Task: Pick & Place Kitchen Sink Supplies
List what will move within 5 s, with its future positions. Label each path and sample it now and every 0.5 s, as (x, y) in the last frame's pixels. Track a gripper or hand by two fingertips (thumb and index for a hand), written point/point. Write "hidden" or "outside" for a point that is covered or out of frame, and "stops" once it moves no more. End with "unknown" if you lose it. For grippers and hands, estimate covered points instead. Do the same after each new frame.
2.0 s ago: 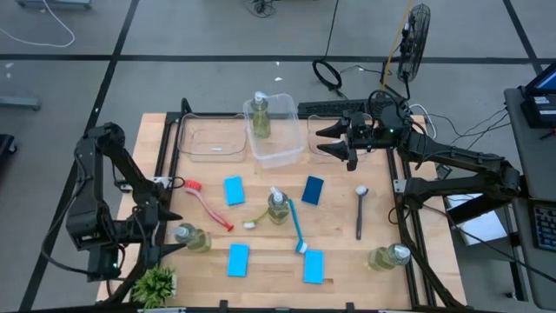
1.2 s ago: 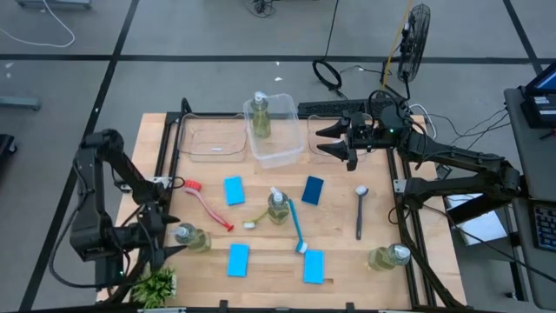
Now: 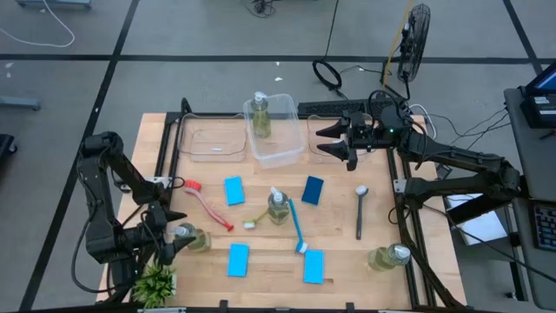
green soap pump bottle: (193, 238) (193, 238) (194, 236) (196, 234) (197, 234) (197, 234) (197, 233) (197, 233) (199, 229) (204, 215) (212, 192)
robot's left gripper: (187, 213)/(195, 236) (188, 217)/(196, 240) (186, 219)/(194, 241) (188, 216)/(198, 237) (194, 210)/(202, 234) (195, 208)/(204, 231) (198, 210)/(204, 225) (200, 215)/(203, 221) (202, 207)/(205, 212) (202, 189)/(205, 193) (207, 163)/(210, 167)

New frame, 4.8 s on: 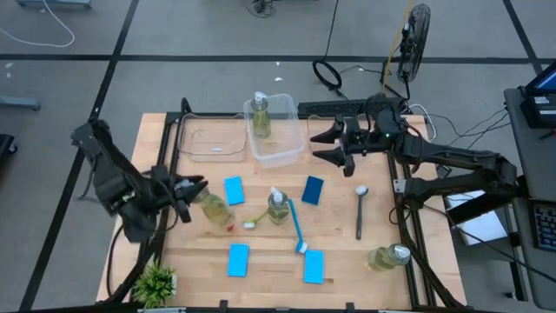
green soap pump bottle: (210, 204) (215, 174) (229, 149) (247, 142) (265, 139) (273, 137) (273, 135) (277, 137) (281, 141) (283, 142) (286, 142)
robot's left gripper: (206, 175)/(208, 180) (209, 143)/(213, 147) (219, 115)/(223, 119) (246, 100)/(251, 104) (262, 99)/(266, 103) (269, 98)/(272, 102) (270, 97)/(273, 102) (275, 101)/(277, 106) (283, 106)/(285, 111) stops
robot's right gripper: (313, 152)/(311, 140) (304, 154)/(302, 139) (294, 153)/(291, 133) (292, 151)/(290, 128) (288, 142)/(288, 119) (284, 141)/(282, 117) (277, 137)/(272, 115) (275, 139)/(270, 118) (274, 144)/(268, 124) (274, 144)/(268, 125) (274, 145)/(269, 129)

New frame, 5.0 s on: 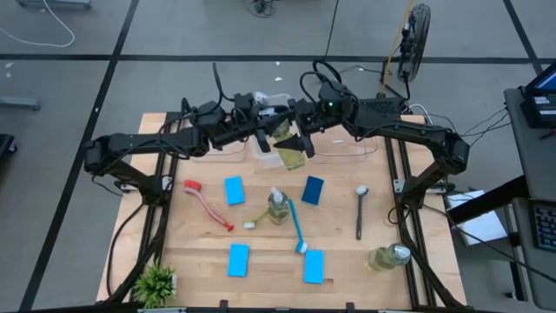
green soap pump bottle: (286, 142) (286, 143) (286, 143) (287, 134) (284, 118) (281, 102) stops
robot's left gripper: (287, 106)/(289, 111) (287, 107)/(289, 112) (284, 101)/(289, 111) (275, 96)/(283, 113) (265, 115)/(273, 131) (253, 114)/(261, 130) (242, 114)/(249, 131) (231, 120)/(236, 135) (230, 121)/(235, 137) (230, 121)/(235, 137) (227, 117)/(234, 131)
robot's right gripper: (274, 145)/(269, 129) (273, 142)/(270, 132) (272, 142)/(269, 132) (274, 131)/(272, 121) (276, 112)/(276, 102) (273, 95)/(273, 85) (268, 93)/(270, 85) (266, 95)/(269, 87) (267, 96)/(271, 87) stops

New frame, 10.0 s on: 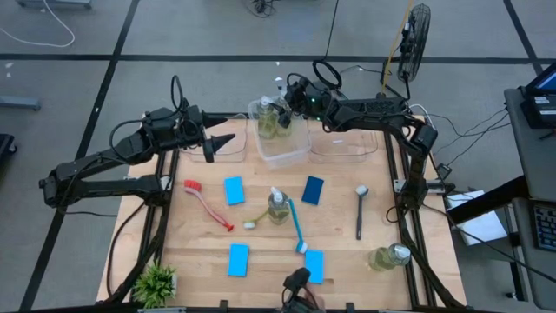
human hand: (296, 296)/(305, 285) (306, 301)/(314, 288) (309, 302)/(317, 288) (316, 304)/(325, 290) (325, 307)/(335, 293) outside outside outside outside outside outside
robot's left gripper: (228, 119)/(235, 134) (228, 119)/(235, 134) (228, 119)/(235, 134) (228, 119)/(235, 135) (228, 119)/(235, 135) (228, 119)/(234, 134) (230, 125)/(235, 141) (236, 143)/(237, 160) (238, 162)/(235, 181) (239, 160)/(235, 177) (245, 181)/(239, 200)
robot's right gripper: (270, 106)/(278, 92) (276, 109)/(283, 95) (278, 110)/(285, 95) (282, 111)/(289, 95) (300, 112)/(307, 97) (315, 125)/(322, 109) (334, 145)/(340, 129) (342, 160)/(345, 142) (347, 166)/(349, 149) (359, 165)/(361, 150) (357, 167)/(358, 152)

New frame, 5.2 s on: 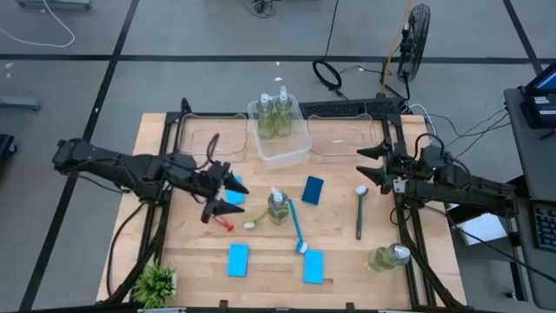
robot's left gripper: (250, 193)/(245, 211) (261, 208)/(258, 228) (265, 207)/(265, 225) (265, 202)/(266, 225) (265, 198)/(267, 222) (265, 199)/(269, 221) (266, 197)/(270, 220) (270, 189)/(275, 212) (274, 190)/(279, 212) (277, 189)/(281, 212) (276, 180)/(281, 203)

